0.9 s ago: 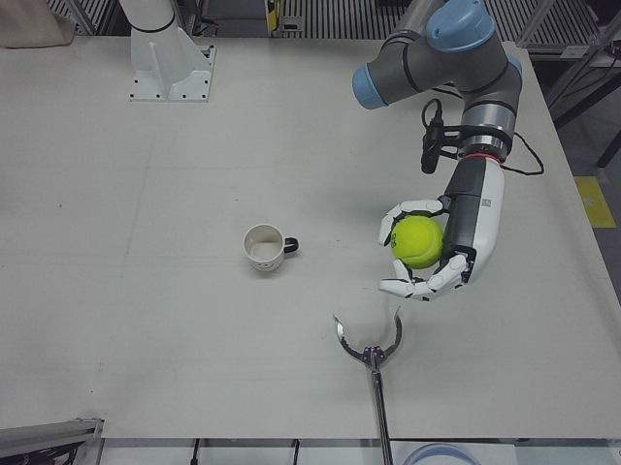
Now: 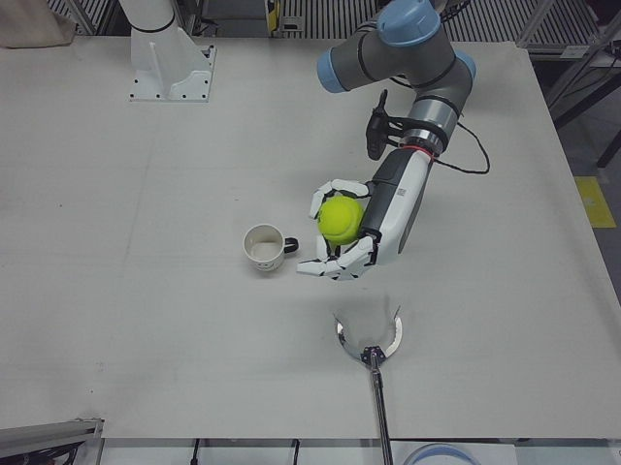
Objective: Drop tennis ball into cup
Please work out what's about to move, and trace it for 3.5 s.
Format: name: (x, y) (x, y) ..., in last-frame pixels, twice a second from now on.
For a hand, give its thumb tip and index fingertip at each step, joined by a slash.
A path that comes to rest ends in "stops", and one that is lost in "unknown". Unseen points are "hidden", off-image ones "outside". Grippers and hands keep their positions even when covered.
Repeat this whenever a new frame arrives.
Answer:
yellow tennis ball: (342, 220) (285, 217) (254, 214) (252, 217) (258, 231) (264, 245) (267, 249) (268, 249)
five-fingered robot hand: (313, 216)/(320, 237) (262, 210)/(266, 231) (235, 206)/(230, 237) (232, 205)/(219, 254) (232, 208)/(225, 273) (232, 211)/(231, 291) (266, 232)/(287, 325) (310, 259)/(360, 364)

